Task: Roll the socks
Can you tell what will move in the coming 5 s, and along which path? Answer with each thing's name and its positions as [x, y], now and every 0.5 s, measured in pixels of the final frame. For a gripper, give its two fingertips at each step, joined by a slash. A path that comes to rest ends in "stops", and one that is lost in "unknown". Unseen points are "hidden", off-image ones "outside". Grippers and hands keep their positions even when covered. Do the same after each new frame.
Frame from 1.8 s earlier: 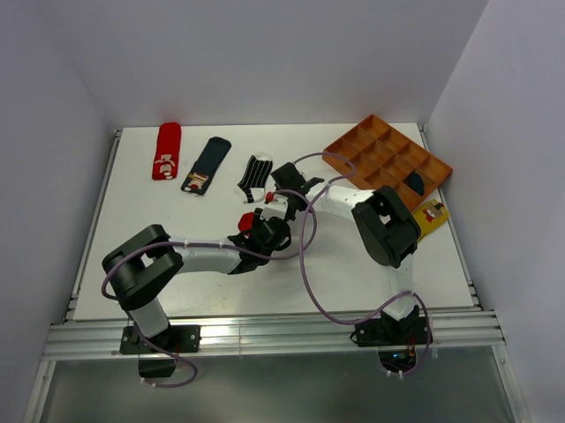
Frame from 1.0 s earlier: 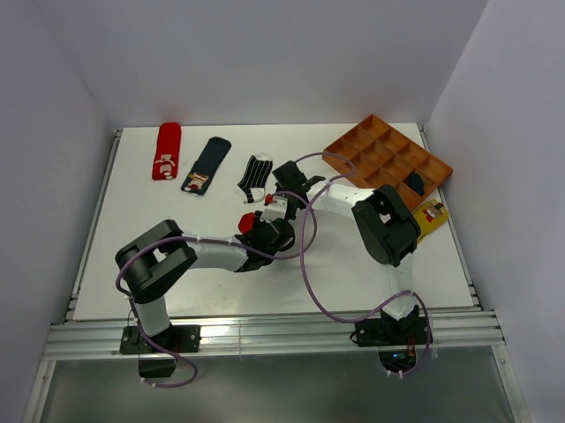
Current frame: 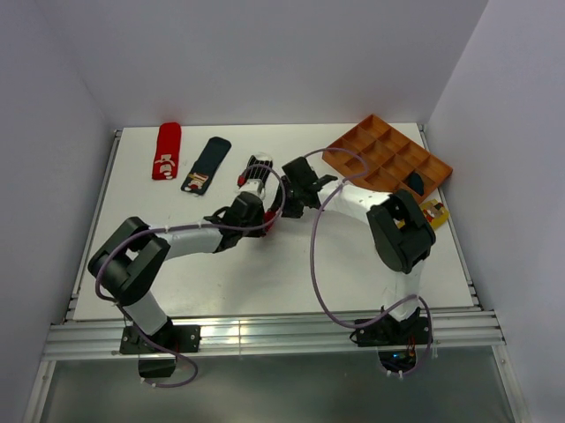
robot's right gripper: [272, 210]/[282, 214] [274, 208]/[285, 212] [270, 214]/[280, 218] [274, 216]/[274, 217] [271, 216]/[271, 216] [271, 217]/[271, 217] [270, 217]/[270, 217] [268, 218]/[268, 218] [268, 218]/[268, 218] [266, 214]/[275, 217] [272, 211]/[282, 215]

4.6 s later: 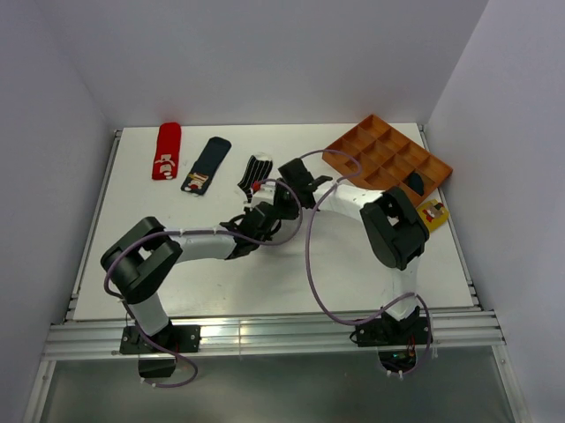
robot's left gripper: [263, 225]/[263, 225] [260, 224]/[261, 224] [263, 227]/[263, 227] [265, 227]/[265, 227] [251, 229]/[261, 225] [256, 227]/[269, 230] [258, 224]/[271, 229] [258, 228]/[270, 232] [256, 229]/[264, 230] [256, 229]/[263, 229] [261, 229]/[266, 228]

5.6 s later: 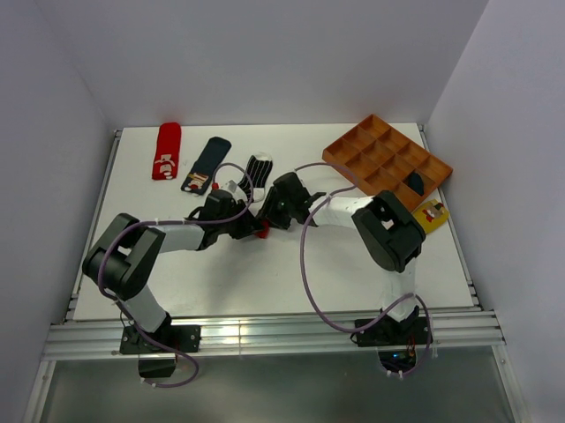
rolled red sock: [261, 227] [260, 227] [259, 226] [263, 229] [295, 219] [360, 185] [398, 181] [402, 197] [403, 200] stops
robot's left gripper: [259, 230]/[264, 228] [258, 231]/[262, 228] [257, 231]/[260, 229] [254, 232]/[259, 229] [224, 221]/[240, 214] [156, 187]/[185, 171] [133, 199]/[166, 185] [135, 199]/[169, 186] stops
robot's right gripper: [256, 219]/[267, 225] [250, 218]/[263, 223] [252, 219]/[263, 221] [255, 221]/[257, 221] [290, 219]/[294, 219] [370, 166]/[374, 166] [399, 170]/[403, 170] [400, 186]/[404, 186] [401, 195]/[406, 195] [401, 197]/[406, 197] [398, 199]/[406, 200]

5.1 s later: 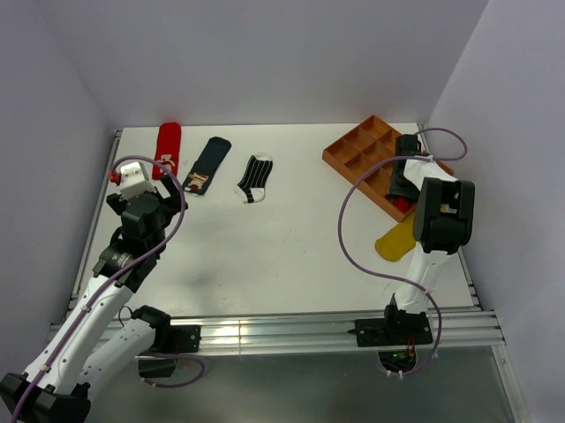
yellow sock: [412, 229] [412, 229] [412, 231] [412, 232] [412, 232] [412, 232] [412, 232] [412, 232] [408, 232] [380, 238] [351, 243]
robot's right gripper: [398, 198]/[407, 200] [402, 189]/[411, 192] [398, 202]/[408, 204] [396, 202]/[409, 206] [393, 203]/[410, 207] [389, 202]/[407, 206] [390, 201]/[407, 208] [400, 185]/[418, 194] [398, 205]/[414, 217] [367, 240]/[384, 248] [316, 240]/[332, 243]

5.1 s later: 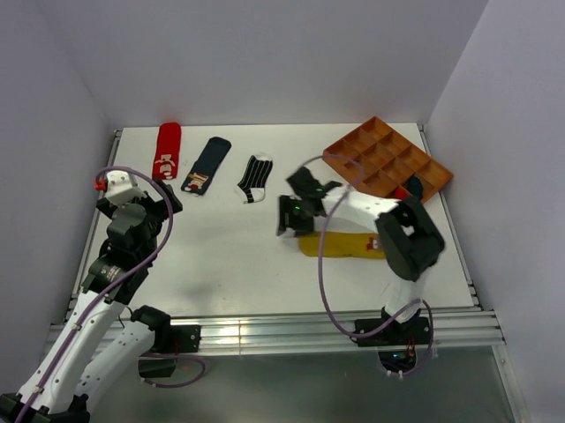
yellow sock: [343, 245] [335, 246] [328, 245] [290, 228] [290, 228] [292, 228] [299, 225] [306, 228] [297, 226] [282, 222] [282, 222]
robot's left gripper: [135, 198]/[168, 185] [135, 199]/[169, 186] [136, 199]/[169, 187] [138, 199]/[172, 187] [196, 197]/[226, 198] [257, 203]/[285, 201] [274, 205]/[300, 205] [289, 202]/[313, 211] [235, 172]/[263, 166] [190, 176]/[220, 167] [180, 196]/[211, 193]
robot's right gripper: [279, 233]/[294, 234] [262, 229]/[276, 225] [283, 251]/[297, 246] [259, 203]/[273, 201] [326, 234]/[340, 236] [341, 221]/[354, 224] [336, 234]/[349, 236] [328, 238]/[338, 239] [302, 254]/[310, 253] [243, 233]/[252, 232] [284, 201]/[293, 198]

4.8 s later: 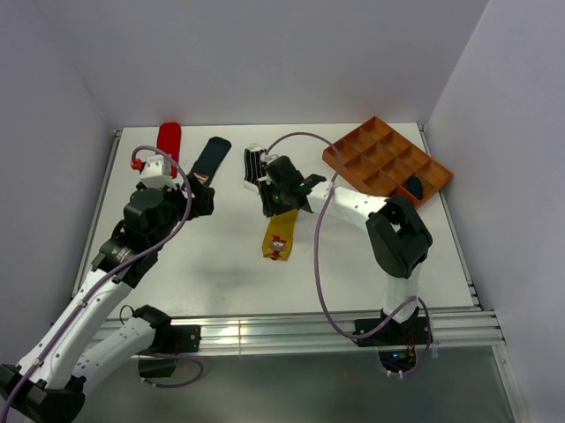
yellow sock: [282, 222] [282, 222] [295, 230] [295, 228] [295, 226] [294, 226] [291, 224] [276, 215] [266, 212] [266, 217] [266, 218]
robot's left gripper: [181, 193]/[212, 189] [175, 196]/[207, 193] [171, 196]/[204, 192] [169, 196]/[201, 191] [168, 196]/[200, 191] [167, 196]/[199, 190] [169, 197]/[201, 191] [169, 200]/[200, 193] [187, 215]/[214, 204] [208, 240]/[227, 225] [220, 247]/[233, 234]
robot's right gripper: [265, 212]/[274, 209] [294, 207]/[303, 205] [305, 217]/[316, 215] [277, 257]/[287, 247] [274, 269]/[282, 258] [271, 266]/[275, 260] [269, 256]/[269, 256] [244, 250]/[244, 250] [250, 243]/[250, 243] stops

